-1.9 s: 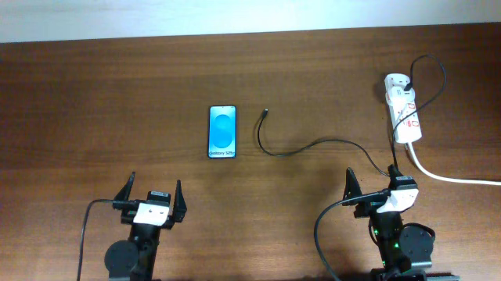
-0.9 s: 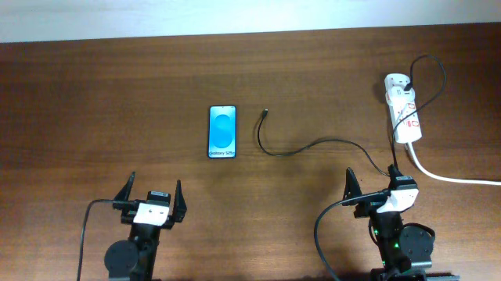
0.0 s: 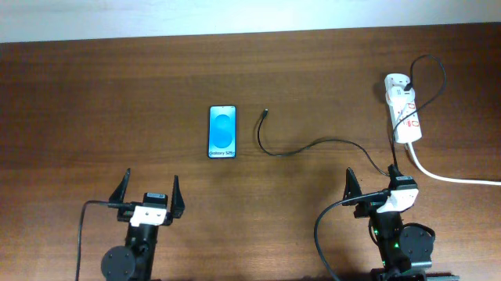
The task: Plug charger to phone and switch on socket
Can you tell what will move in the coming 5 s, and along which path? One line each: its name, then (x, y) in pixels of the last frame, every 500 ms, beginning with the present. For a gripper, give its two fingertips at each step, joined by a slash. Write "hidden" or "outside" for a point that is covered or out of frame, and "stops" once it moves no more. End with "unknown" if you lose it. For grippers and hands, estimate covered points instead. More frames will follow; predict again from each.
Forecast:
robot's left gripper: (129, 171)/(173, 176) (127, 139)/(173, 153) (177, 153)/(208, 162) (172, 115)/(211, 117) (194, 115)/(230, 119) (208, 124)/(241, 128) (207, 128)/(240, 130) stops

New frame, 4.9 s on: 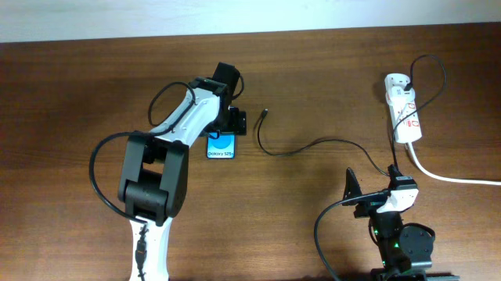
blue-screen Galaxy phone: (222, 133) (223, 120) (224, 109) (222, 110) (221, 110) (224, 98) (226, 88) (228, 86) (228, 86) (223, 90) (214, 99)
robot's left gripper: (208, 134)/(238, 133) (211, 132)/(236, 131) (212, 99)/(239, 98) (194, 97)/(219, 84) (211, 112)/(235, 96) (222, 108)/(237, 81) (223, 99)/(231, 68) (224, 98)/(232, 66) (224, 98)/(232, 66) (222, 100)/(230, 68) (199, 114)/(214, 88)
robot's right gripper: (350, 169)/(389, 166) (350, 169)/(389, 166) (350, 169)/(389, 166) (350, 169)/(389, 166) (350, 169)/(389, 166) (350, 169)/(389, 166) (350, 169)/(389, 166) (350, 169)/(389, 166) (350, 169)/(389, 166) (350, 167)/(391, 162) (314, 147)/(343, 131)

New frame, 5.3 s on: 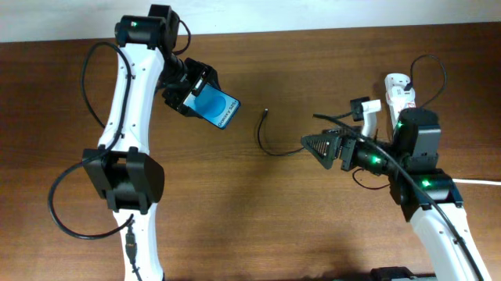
blue-screen Galaxy phone: (211, 103) (232, 107) (250, 114) (258, 118) (272, 109) (297, 84) (305, 71) (294, 72) (265, 66) (266, 65) (249, 63)
robot's left gripper: (201, 114)/(218, 90) (219, 118)/(236, 94) (242, 124)/(260, 100) (250, 127)/(268, 104) (257, 118)/(266, 108) (273, 91)/(294, 75) (239, 71)/(254, 54) (235, 83)/(246, 71) (237, 82)/(238, 64) (263, 69)/(269, 47) (267, 56)/(269, 50)
robot's right gripper: (303, 140)/(322, 134) (265, 125)/(281, 132) (262, 118)/(272, 125) (264, 120)/(269, 123) (266, 126)/(266, 126) (312, 91)/(312, 91) (341, 85)/(341, 85) (291, 76)/(291, 77) (272, 74)/(272, 74) (275, 76)/(275, 76) (269, 72)/(269, 73)

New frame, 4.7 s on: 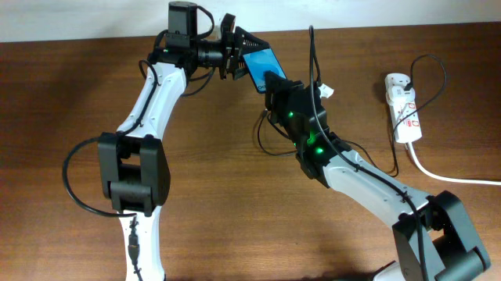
blue-screen Galaxy phone: (262, 66) (239, 62) (217, 58) (208, 80) (209, 103) (209, 104) (208, 105) (209, 105) (210, 101) (211, 90) (227, 79)
black charger cable: (362, 139) (362, 139) (362, 139) (362, 139) (362, 139) (362, 139) (361, 139) (362, 133) (362, 137) (348, 139) (344, 135)
robot's left gripper: (263, 61)/(267, 44) (268, 53)/(268, 52) (223, 42)/(223, 42) (214, 78)/(214, 78) (213, 93)/(213, 92) (213, 93)/(213, 92) (213, 94)/(213, 94) (213, 94)/(213, 94) (213, 94)/(213, 93) (215, 77)/(215, 77) (234, 59)/(234, 59)
robot's right gripper: (268, 75)/(268, 76) (270, 71)/(269, 72) (246, 73)/(260, 95) (270, 139)/(291, 146) (260, 110)/(273, 115) (258, 116)/(267, 121) (259, 116)/(260, 117) (268, 96)/(269, 96) (302, 135)/(302, 135) (236, 141)/(236, 141) (237, 132)/(237, 132)

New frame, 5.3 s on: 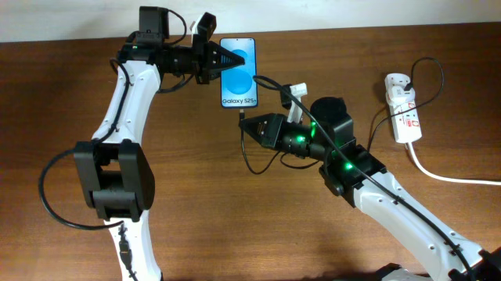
blue-screen Galaxy phone: (239, 73) (239, 68) (241, 67) (243, 67) (243, 67) (243, 67) (243, 67) (243, 67) (243, 67) (246, 68) (247, 64)
robot's left gripper: (243, 61)/(243, 60) (243, 55)/(243, 55) (246, 55)/(246, 55) (246, 55)/(246, 55) (246, 55)/(246, 55) (247, 55)/(247, 55) (246, 55)/(246, 55) (246, 55)/(246, 55) (246, 55)/(246, 55) (250, 56)/(250, 55) (252, 53)/(252, 52)
robot's right gripper: (242, 124)/(242, 124) (244, 119)/(244, 119) (242, 117)/(242, 117) (241, 120)/(241, 120) (244, 120)/(244, 120) (243, 118)/(244, 118) (245, 117)/(245, 117) (245, 117)/(245, 117) (247, 116)/(247, 116) (246, 117)/(246, 117) (254, 110)/(255, 110)

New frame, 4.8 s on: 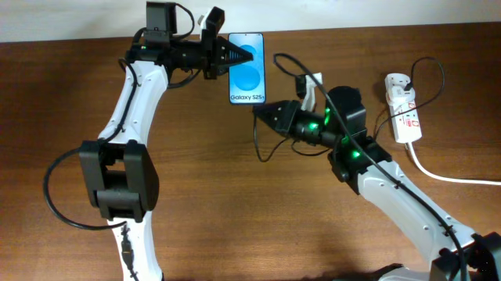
blue-screen Galaxy phone: (247, 69) (248, 56) (249, 48) (254, 50) (255, 49) (256, 49) (257, 48) (262, 58) (239, 110) (225, 132) (219, 141)
black charger cable: (348, 126) (347, 124) (347, 122) (347, 123) (348, 121) (349, 120) (351, 120) (349, 124) (343, 137) (337, 143) (334, 145)
robot's left gripper: (251, 56)/(251, 56) (252, 36)/(252, 36) (253, 37)/(253, 36) (259, 38)/(259, 38) (260, 37)/(260, 37) (260, 37)/(260, 37) (261, 36)/(261, 36) (268, 45)/(268, 44) (243, 100)/(244, 100) (222, 127)/(222, 127) (202, 136)/(221, 129)
robot's right gripper: (255, 110)/(255, 110) (249, 111)/(249, 111) (251, 104)/(251, 104) (251, 104)/(251, 104) (255, 102)/(255, 102) (259, 101)/(259, 101) (261, 97)/(261, 97) (265, 92)/(275, 98) (265, 122)/(282, 128) (266, 126)/(283, 132) (266, 128)/(284, 133)

